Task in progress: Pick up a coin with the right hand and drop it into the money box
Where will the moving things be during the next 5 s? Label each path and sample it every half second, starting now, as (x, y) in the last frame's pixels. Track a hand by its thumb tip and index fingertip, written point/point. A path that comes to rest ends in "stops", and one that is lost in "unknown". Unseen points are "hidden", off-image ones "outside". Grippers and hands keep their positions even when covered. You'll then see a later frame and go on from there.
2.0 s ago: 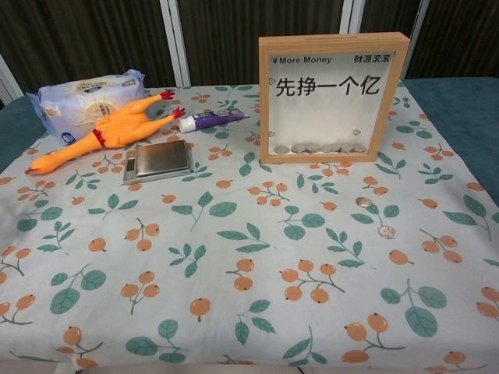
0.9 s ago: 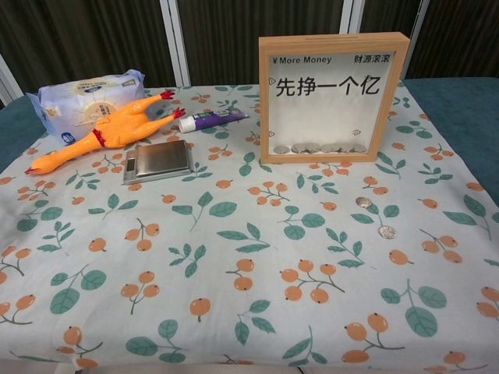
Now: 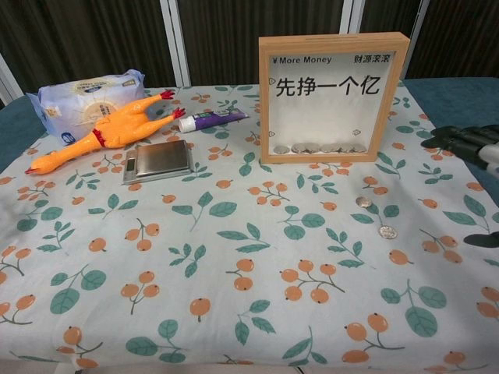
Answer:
right robot hand: (465, 240)/(423, 144) (425, 256)/(391, 178) (405, 256)/(389, 212) (400, 249)/(391, 219) (398, 246)/(390, 223) (396, 244)/(386, 228) (394, 241)/(386, 230) (391, 239)/(386, 228) (388, 238)/(380, 221) (389, 231)/(387, 225) (388, 227)/(388, 221)

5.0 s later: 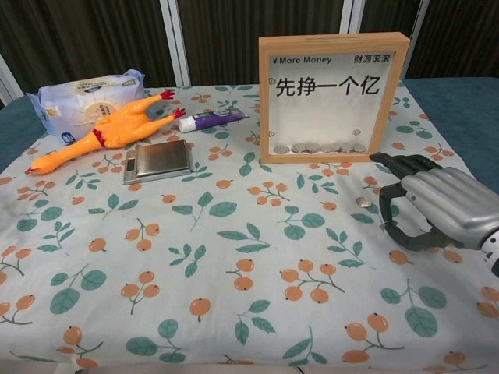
large silver coin: (388, 224) (406, 115) hidden (344, 3) (344, 21) (342, 55) (331, 148) stops
right robot hand: (388, 227)/(388, 221) (407, 118)/(407, 111) outside (345, 3)/(343, 0) (344, 19)/(343, 14) (342, 29)/(342, 17) (359, 36)/(355, 1) (445, 86)/(444, 4) (438, 190)/(410, 115) (396, 205)/(372, 139) (387, 210)/(368, 158)

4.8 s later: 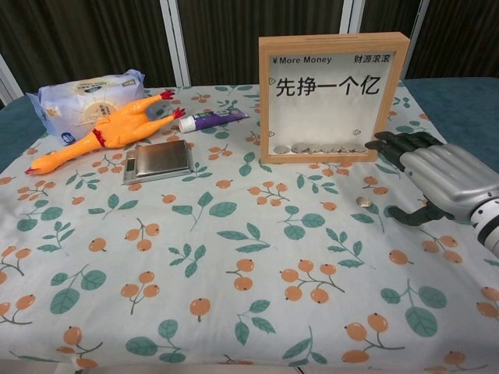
small silver coin: (363, 202) (363, 202) (363, 202) (363, 202) (363, 202) (363, 200) (363, 200) (368, 205) (371, 208) (372, 208) (371, 203)
right robot hand: (390, 210)/(366, 146) (383, 210)/(370, 176) (374, 211)/(365, 189) (370, 209)/(360, 198) (369, 207)/(359, 200) (369, 205)/(359, 198) (370, 206)/(360, 199) (370, 210)/(365, 202) (371, 212)/(366, 201) (372, 213)/(371, 201) (370, 207)/(371, 199)

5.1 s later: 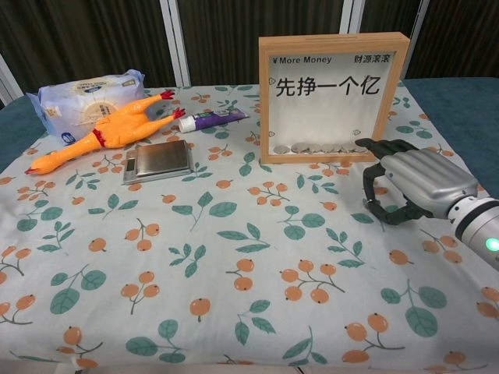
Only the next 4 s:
small silver coin: (371, 202) (371, 192) hidden hidden (349, 8) (346, 23) (352, 66) (344, 117) (337, 148)
right robot hand: (370, 205)/(371, 198) (371, 196)/(370, 189) outside outside (349, 5)/(349, 0) (346, 19)/(346, 14) (348, 29)/(344, 4) outside outside

